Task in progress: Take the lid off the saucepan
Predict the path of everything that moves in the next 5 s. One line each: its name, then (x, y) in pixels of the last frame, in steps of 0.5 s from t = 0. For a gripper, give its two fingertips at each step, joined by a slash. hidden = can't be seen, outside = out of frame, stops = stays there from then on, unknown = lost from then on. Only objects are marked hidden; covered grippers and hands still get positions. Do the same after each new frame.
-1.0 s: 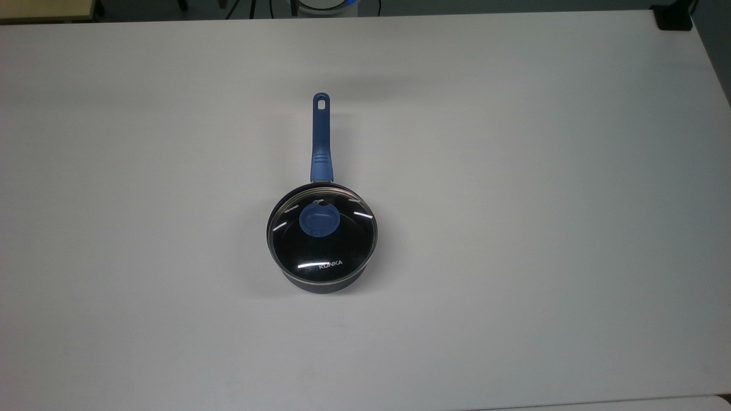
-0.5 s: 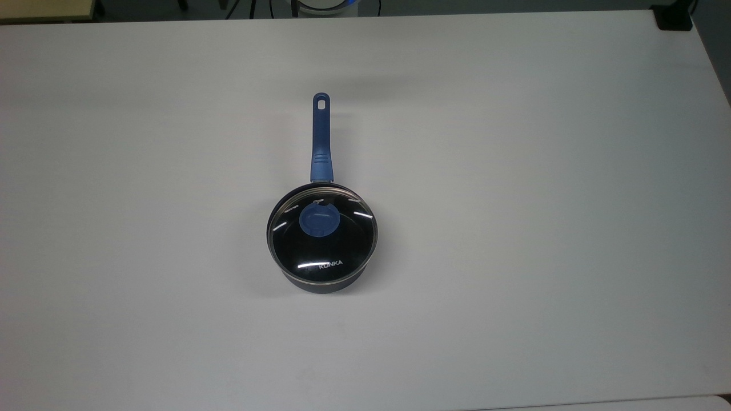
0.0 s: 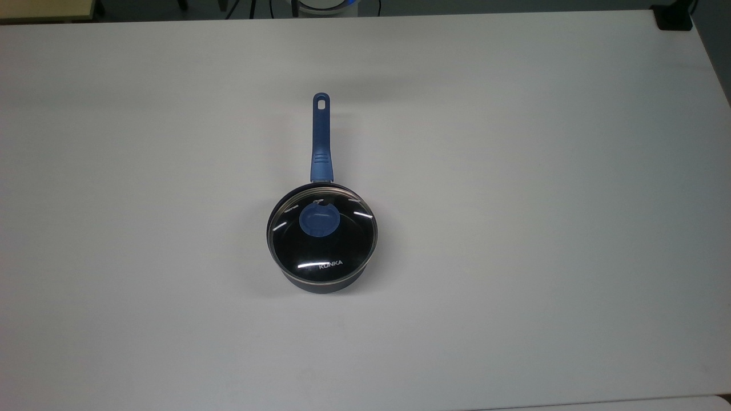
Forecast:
glass lid with blue knob: (322, 233) (322, 233) (322, 233) (322, 233) (322, 234) (316, 229) (281, 167) (250, 93) (244, 50) (256, 98) (280, 107)
gripper: (228, 11)/(293, 15) (238, 100)/(298, 111) (281, 179)/(332, 202) (297, 206)/(346, 229) (306, 215)/(342, 230) (302, 213)/(337, 229) (259, 155)/(299, 167) (232, 44)/(271, 44) (223, 48)/(257, 44) (235, 89)/(267, 90) (264, 95)/(298, 99)

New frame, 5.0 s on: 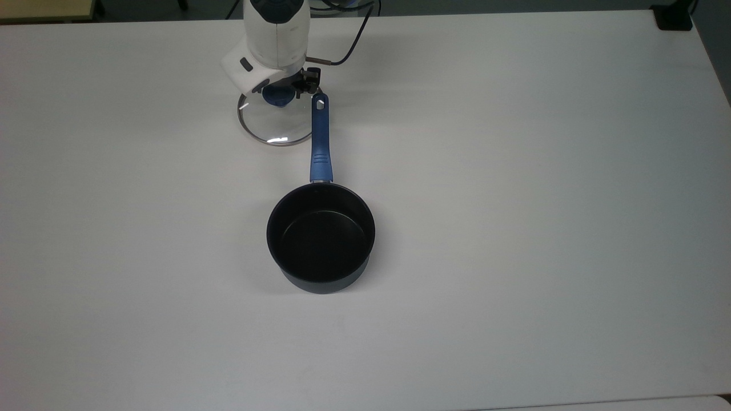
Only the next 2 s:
gripper: (264, 95)/(297, 99) (230, 85)/(278, 95) (151, 28)/(205, 47) (198, 11)/(259, 26) (202, 24)/(265, 35)

